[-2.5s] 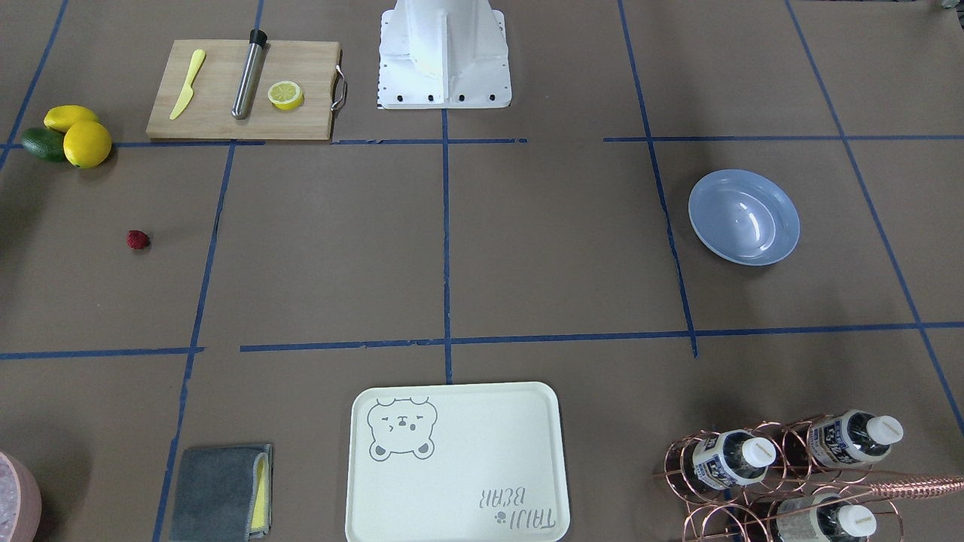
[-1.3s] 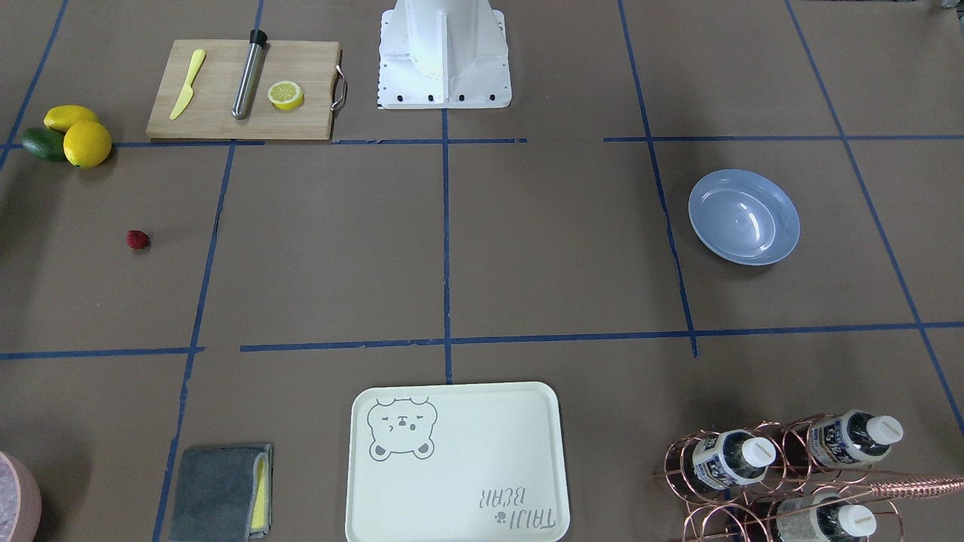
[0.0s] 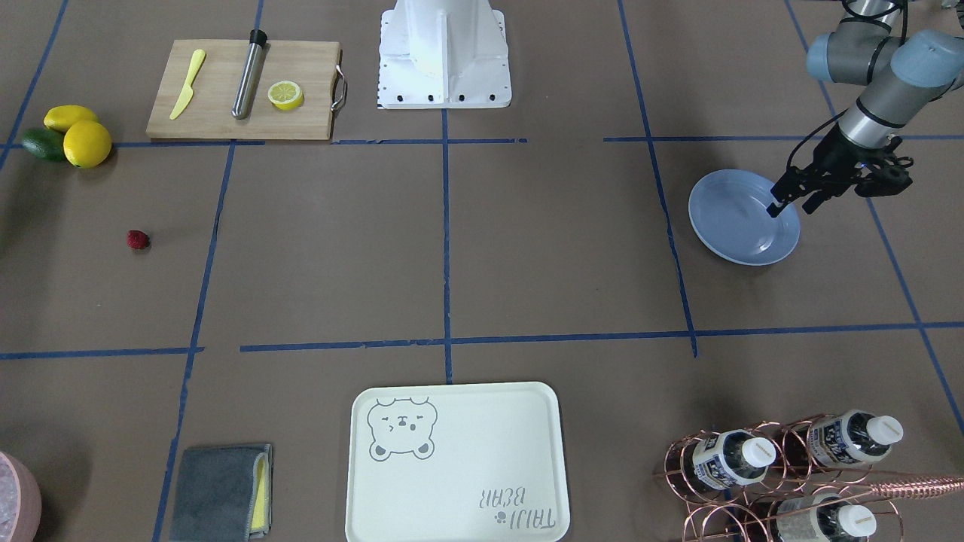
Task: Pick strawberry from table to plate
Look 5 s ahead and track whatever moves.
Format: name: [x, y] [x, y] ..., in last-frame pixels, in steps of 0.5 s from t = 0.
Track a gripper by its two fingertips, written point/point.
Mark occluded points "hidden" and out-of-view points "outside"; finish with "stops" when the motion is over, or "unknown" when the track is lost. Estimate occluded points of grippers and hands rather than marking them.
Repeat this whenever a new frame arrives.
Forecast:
blue plate: [744, 217] [736, 209] [727, 202] [641, 214] [555, 225] [469, 237] [455, 236] stops
robot's left gripper: [802, 212]/[768, 215] [787, 217]/[772, 218] [778, 193]/[775, 193] [776, 198]/[773, 198] [641, 238]/[639, 239] [514, 211]/[512, 213] [497, 202]/[491, 204] [528, 191]/[489, 204] [553, 196]/[510, 209] stops
robot's right gripper: outside outside outside outside [72, 233]/[9, 241] [136, 237]/[76, 242] [135, 233]/[76, 238] [139, 230]/[80, 234] [155, 229]/[98, 233] [162, 249]/[108, 255] [163, 248]/[110, 254]

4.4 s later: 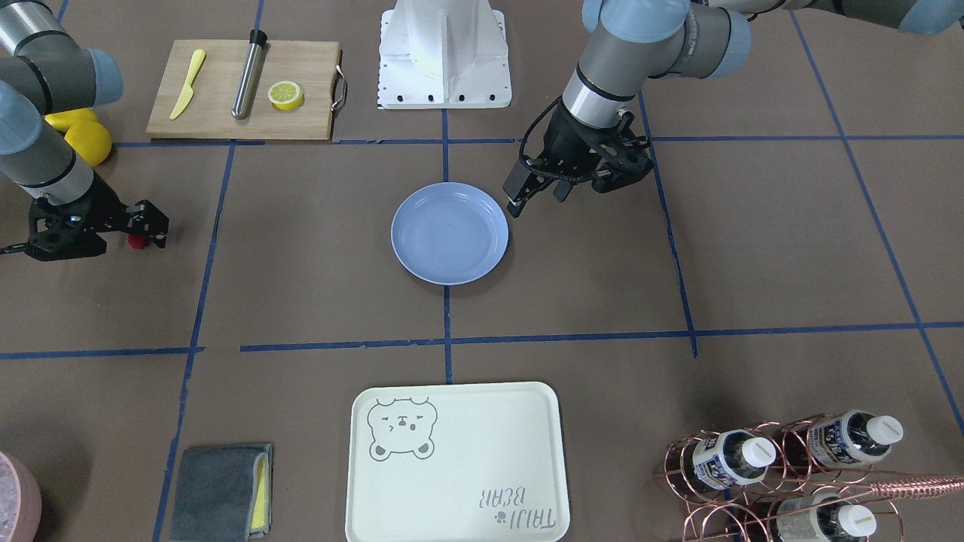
red strawberry: [137, 239] [137, 239] [137, 239] [137, 239] [137, 239] [179, 221] [238, 198] [352, 188] hidden hidden hidden
robot's left gripper: [557, 199]/[515, 212] [558, 199]/[516, 213] [560, 200]/[517, 214] [560, 200]/[518, 214] [560, 200]/[518, 214] [577, 207]/[534, 221] [649, 215]/[597, 225] [739, 226]/[682, 233] [806, 229]/[744, 234] [822, 228]/[760, 231] [822, 228]/[760, 232]
robot's right gripper: [161, 246]/[106, 251] [163, 249]/[109, 255] [162, 244]/[108, 250] [159, 242]/[115, 248] [150, 245]/[133, 247] [173, 219]/[155, 222] [253, 203]/[234, 206] [360, 194]/[342, 196] [429, 202]/[412, 203] [461, 231]/[446, 232] [460, 237]/[445, 237]

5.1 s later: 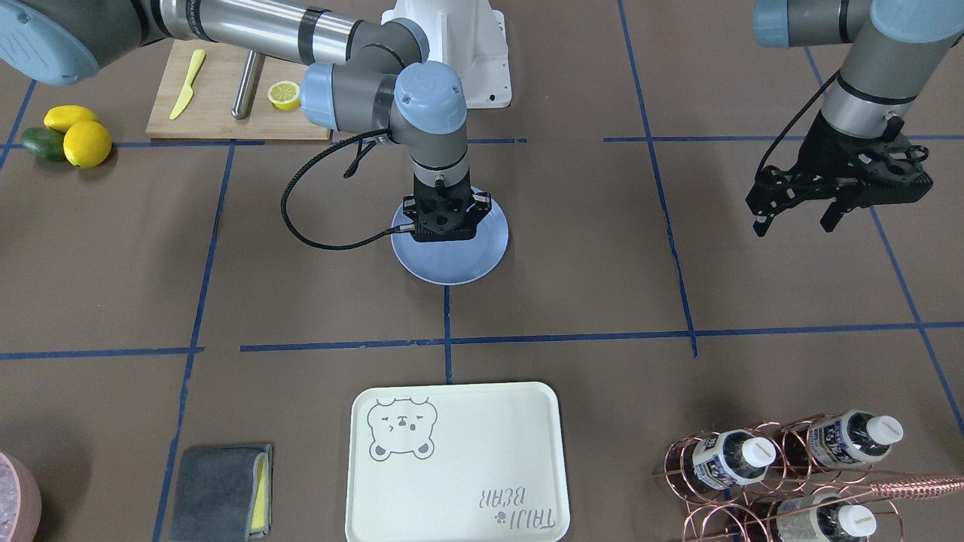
robot's left gripper: [822, 228]/[760, 232] [822, 229]/[760, 232] [826, 230]/[763, 233] [856, 229]/[791, 229] outside/[907, 221] outside outside outside stops
robot's right gripper: [459, 237]/[444, 238] [458, 238]/[442, 239] [476, 233]/[433, 234] [440, 239]/[383, 239] [268, 244]/[198, 254] [50, 241]/outside outside outside outside outside outside

